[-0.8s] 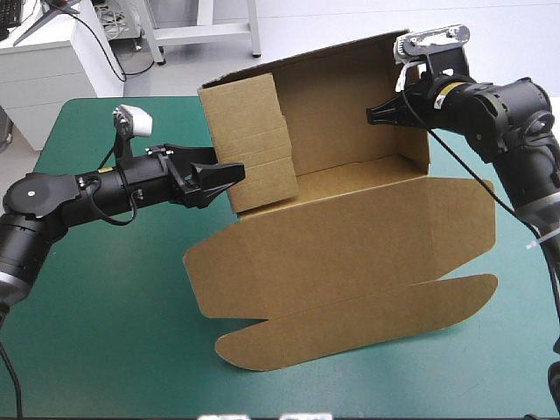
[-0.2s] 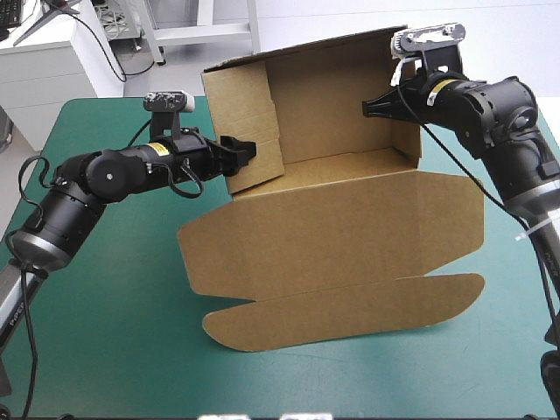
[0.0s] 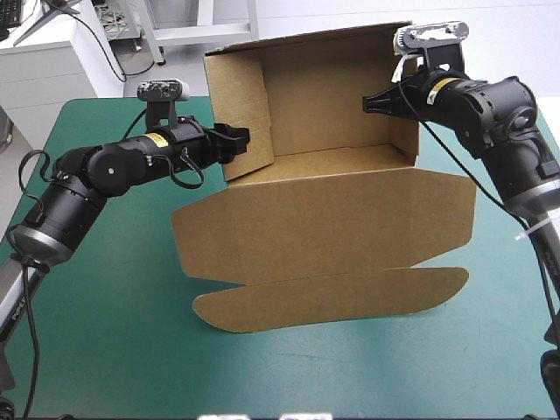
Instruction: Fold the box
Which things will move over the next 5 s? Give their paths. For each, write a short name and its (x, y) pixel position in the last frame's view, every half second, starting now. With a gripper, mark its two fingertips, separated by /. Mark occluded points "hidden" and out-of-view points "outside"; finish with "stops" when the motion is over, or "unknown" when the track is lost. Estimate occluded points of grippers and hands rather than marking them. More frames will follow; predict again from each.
brown cardboard box: (320, 178) (313, 209) (312, 263) (304, 291) (297, 295) (295, 292) (294, 290) (294, 290) (294, 290) (293, 290) (325, 289)
left gripper: (248, 136)/(238, 140) (235, 153)/(227, 154) (235, 188)/(227, 188) (228, 214)/(220, 213) (231, 224)/(221, 222) (239, 216)/(232, 205) (231, 225)/(227, 207) (206, 258)/(200, 244) (180, 291)/(174, 281) (170, 329)/(163, 320) (170, 339)/(163, 330)
right gripper: (396, 108)/(404, 108) (387, 127)/(396, 126) (374, 166)/(382, 165) (363, 192)/(372, 190) (346, 204)/(356, 201) (338, 203)/(351, 198) (339, 198)/(353, 192) (341, 196)/(355, 190) (342, 194)/(356, 189) (351, 199)/(361, 196) (361, 187)/(370, 183)

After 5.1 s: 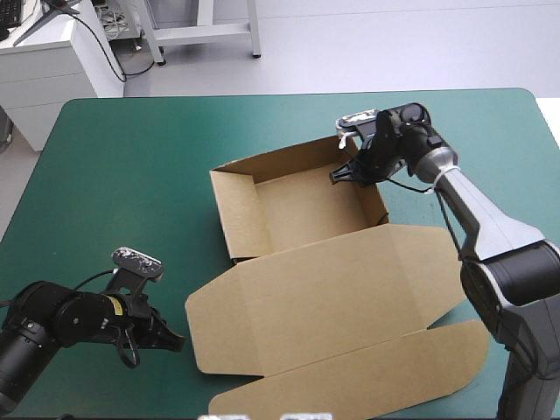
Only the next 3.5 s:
brown cardboard box: (330, 289) (408, 251) (467, 246) (478, 247) stops
left gripper: (170, 339)/(163, 331) (175, 340)/(170, 330) (180, 341)/(175, 330) (182, 341)/(177, 330) (182, 341)/(178, 330) (183, 342)/(178, 328) (184, 343)/(180, 323) (186, 344)/(182, 319)
right gripper: (362, 185)/(371, 181) (475, 172)/(484, 171) (546, 176)/(550, 176) (552, 182)/(558, 180) (554, 153)/(558, 152) (538, 156)/(541, 153) (490, 215)/(496, 207) (441, 274)/(451, 260)

